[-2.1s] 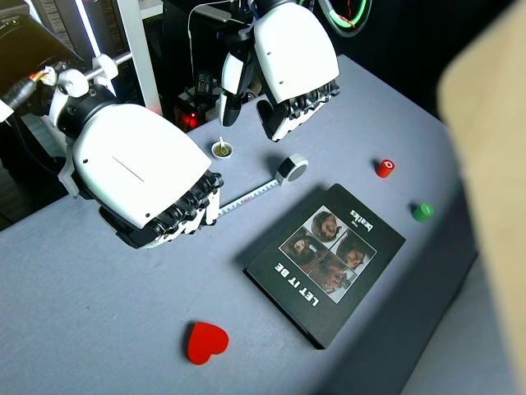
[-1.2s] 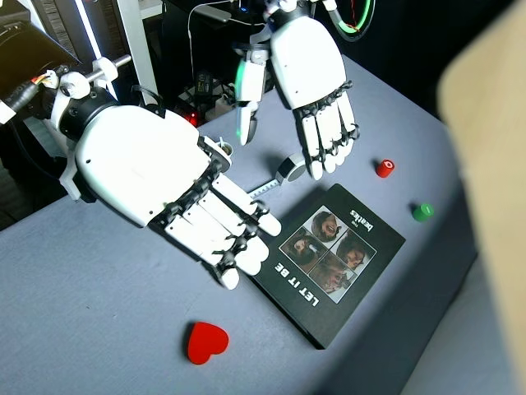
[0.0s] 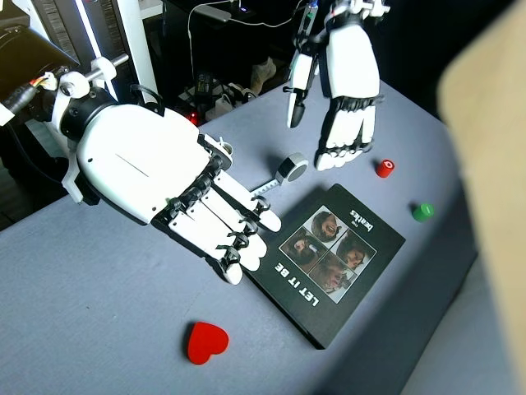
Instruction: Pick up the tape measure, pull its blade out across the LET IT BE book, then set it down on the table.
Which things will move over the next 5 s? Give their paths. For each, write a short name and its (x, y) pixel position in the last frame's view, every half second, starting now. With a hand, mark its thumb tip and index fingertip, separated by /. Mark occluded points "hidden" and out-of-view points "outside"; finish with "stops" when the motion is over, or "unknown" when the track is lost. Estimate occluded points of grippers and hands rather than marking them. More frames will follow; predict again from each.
grey tape measure: (292, 169) (292, 169) (292, 169) (292, 169) (292, 169) (292, 169) (292, 169) (291, 169) (289, 167) (284, 165) (285, 160)
right robot hand: (292, 127)/(320, 169) (309, 128)/(337, 170) (303, 123)/(333, 162) (285, 134)/(317, 170) (294, 139)/(325, 170) (285, 142)/(312, 173) (284, 148)/(310, 179) (282, 151)/(307, 182) (280, 156)/(303, 183) (278, 159)/(294, 181) (279, 155)/(291, 175)

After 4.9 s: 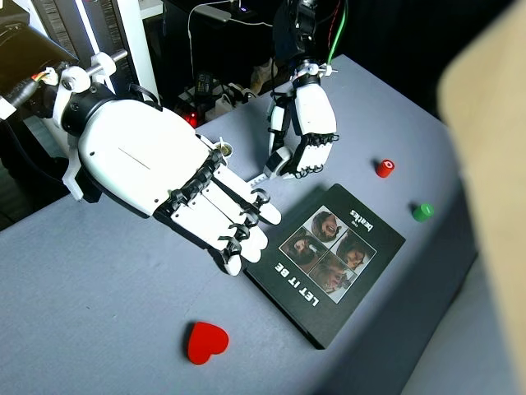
grey tape measure: (278, 162) (311, 153) (336, 158) (361, 162) (380, 165) stops
left robot hand: (226, 165)/(278, 220) (249, 158)/(292, 203) (283, 177)/(320, 218) (318, 195)/(348, 233) (332, 219)/(362, 258) (336, 220)/(370, 253) (330, 224)/(353, 251) (325, 227)/(346, 250) (321, 230)/(338, 249) (319, 231)/(336, 249) (319, 231)/(334, 249)
right robot hand: (273, 157)/(284, 176) (304, 144)/(318, 170) (327, 149)/(342, 176) (351, 154)/(365, 181) (367, 160)/(387, 184) stops

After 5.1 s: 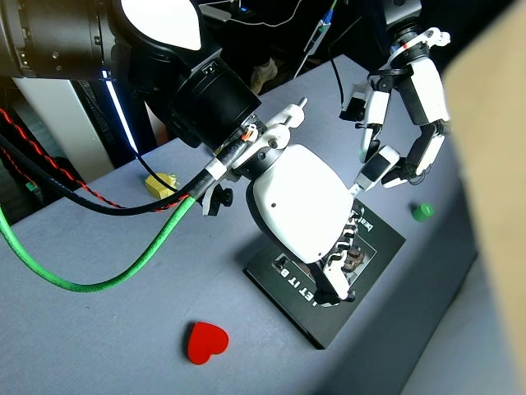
left robot hand: (319, 231)/(334, 249) (317, 233)/(322, 242) (314, 235)/(317, 240) (304, 235)/(308, 241) (284, 252)/(289, 259) (263, 273)/(267, 280) (237, 300)/(242, 307) (214, 326)/(219, 333) (198, 349)/(204, 356) (191, 355)/(197, 362) (187, 356)/(192, 364)

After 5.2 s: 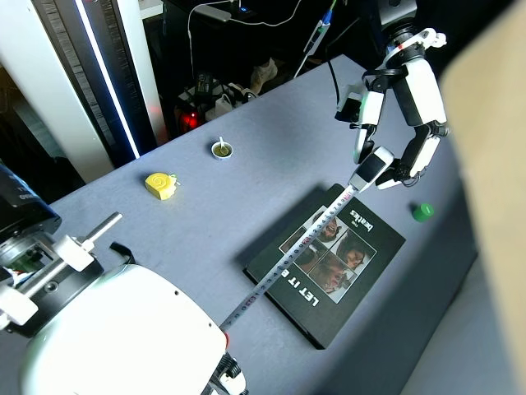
grey tape measure: (372, 168) (370, 168) (394, 170) (395, 167) (397, 165) (397, 161) (396, 160) (396, 162) (396, 164) (395, 165) (384, 156)
left robot hand: (185, 357)/(191, 365) (233, 286)/(293, 393) (251, 207)/(320, 304) (255, 194)/(318, 290) (259, 181)/(316, 276) (259, 182)/(317, 272) (259, 182)/(318, 271) (260, 183)/(319, 270) stops
right robot hand: (359, 162)/(379, 187) (359, 160)/(377, 186) (380, 163)/(401, 186) (382, 161)/(402, 183) (385, 160)/(403, 180) (385, 155)/(403, 175) (385, 154)/(402, 174) (385, 156)/(401, 175) (384, 158)/(400, 177) (384, 159)/(399, 178) (373, 149)/(390, 171)

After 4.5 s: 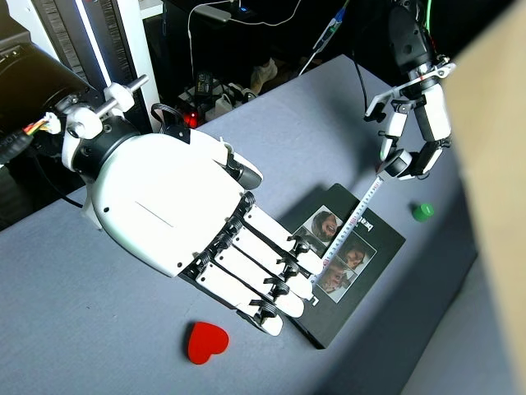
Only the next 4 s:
grey tape measure: (395, 165) (384, 156) (343, 138) (338, 146) (334, 155) (332, 166) (332, 172) stops
left robot hand: (261, 183)/(321, 269) (261, 186)/(321, 267) (259, 184)/(318, 267) (256, 180)/(315, 246) (253, 175)/(311, 226) (253, 174)/(312, 220) (249, 181)/(296, 225) (236, 197)/(253, 223) (229, 205)/(231, 218)
right robot hand: (384, 159)/(399, 178) (373, 149)/(390, 171) (334, 129)/(347, 153) (329, 139)/(343, 161) (325, 148)/(339, 168) (337, 149)/(368, 174) (351, 146)/(398, 179) (301, 152)/(338, 170) (272, 159)/(299, 164)

